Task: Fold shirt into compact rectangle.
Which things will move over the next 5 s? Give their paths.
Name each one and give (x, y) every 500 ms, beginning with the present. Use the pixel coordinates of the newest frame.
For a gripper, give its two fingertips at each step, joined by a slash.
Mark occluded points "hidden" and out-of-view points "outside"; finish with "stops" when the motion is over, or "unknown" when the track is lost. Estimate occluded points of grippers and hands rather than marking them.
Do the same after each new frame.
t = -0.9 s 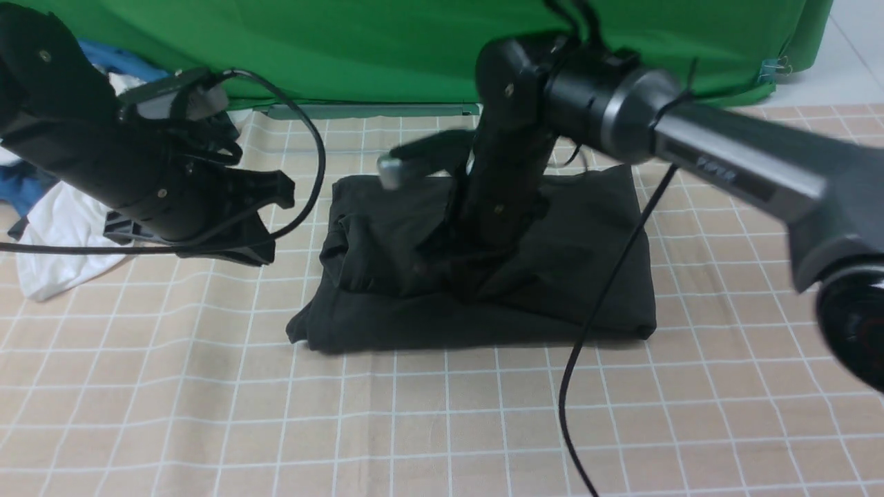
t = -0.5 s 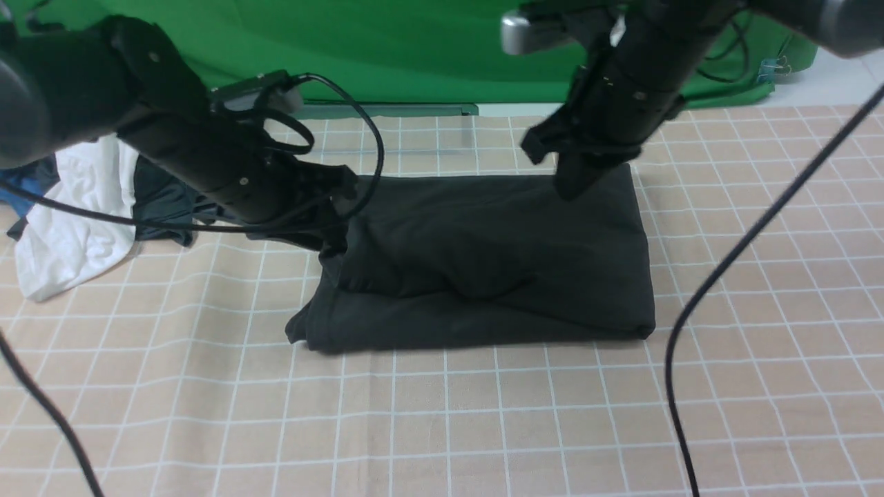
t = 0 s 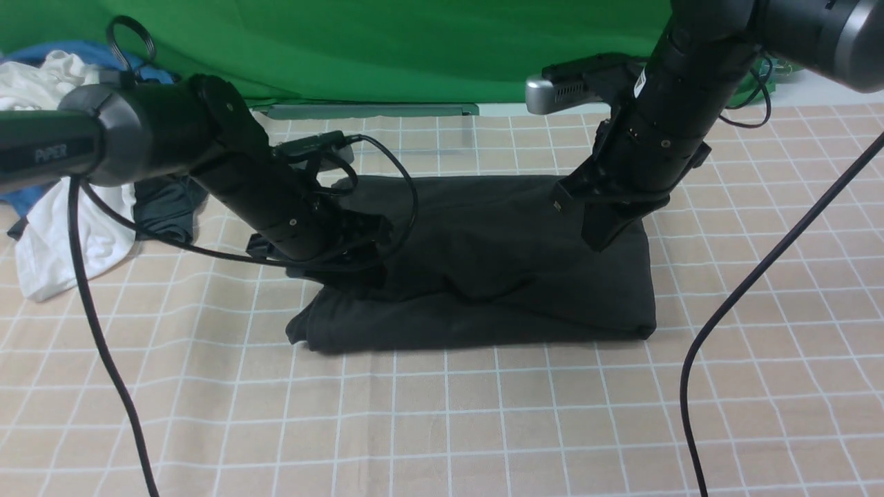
dark gray shirt: (485, 265) (477, 264) (469, 264) stops
robot's left gripper: (382, 298)/(407, 297) (362, 252)/(363, 252) (336, 266)/(346, 268) (322, 205)/(365, 207) (358, 263)/(366, 263) (347, 223)/(350, 223) (334, 229)/(350, 229) (387, 248)/(389, 248) (359, 303)/(361, 303) (318, 202)/(321, 202) (212, 332)/(214, 332)
robot's right gripper: (589, 242)/(592, 241) (586, 244)/(593, 240) (572, 282)/(587, 275) (570, 281)/(586, 273) (563, 269)/(580, 262) (563, 270)/(580, 261) (562, 268)/(579, 259) (586, 292)/(588, 291) (607, 327)/(610, 326) (758, 128)/(762, 127) outside

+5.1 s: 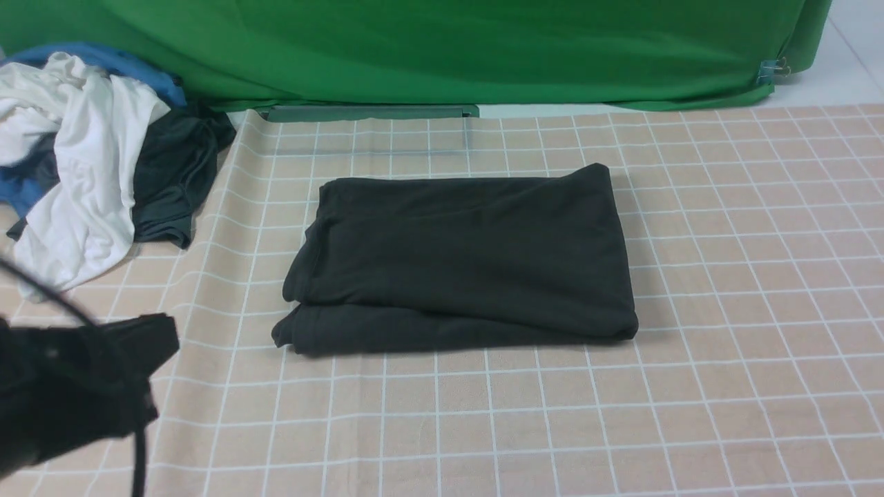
robot's left gripper: (189, 346)/(191, 346) (138, 315)/(140, 315) (134, 313)/(136, 313) (109, 313)/(112, 313) (51, 409)/(54, 410) (57, 423)/(60, 423) stops

